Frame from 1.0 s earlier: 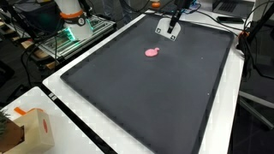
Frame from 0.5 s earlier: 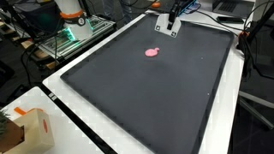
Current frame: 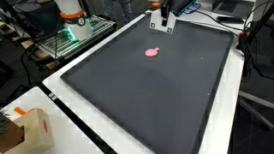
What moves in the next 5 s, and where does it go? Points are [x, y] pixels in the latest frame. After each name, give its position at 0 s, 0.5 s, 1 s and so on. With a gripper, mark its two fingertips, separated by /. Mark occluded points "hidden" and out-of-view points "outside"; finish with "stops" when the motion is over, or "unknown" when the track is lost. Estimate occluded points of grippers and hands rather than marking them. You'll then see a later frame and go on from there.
white dough scraper: [163, 22] [154, 13] [153, 11] [153, 11] [154, 16] [157, 32] [154, 40] [151, 45] [150, 47] [151, 48] [154, 49]
gripper: [164, 26]/[165, 26] [156, 16]/[156, 16] [155, 15]/[155, 14] [155, 15]/[155, 14] [156, 20]/[156, 20] [158, 36]/[159, 36] [156, 44]/[156, 44] [152, 48]/[153, 47] [151, 50]/[151, 50] [153, 52]/[153, 51] [157, 53]/[157, 52]

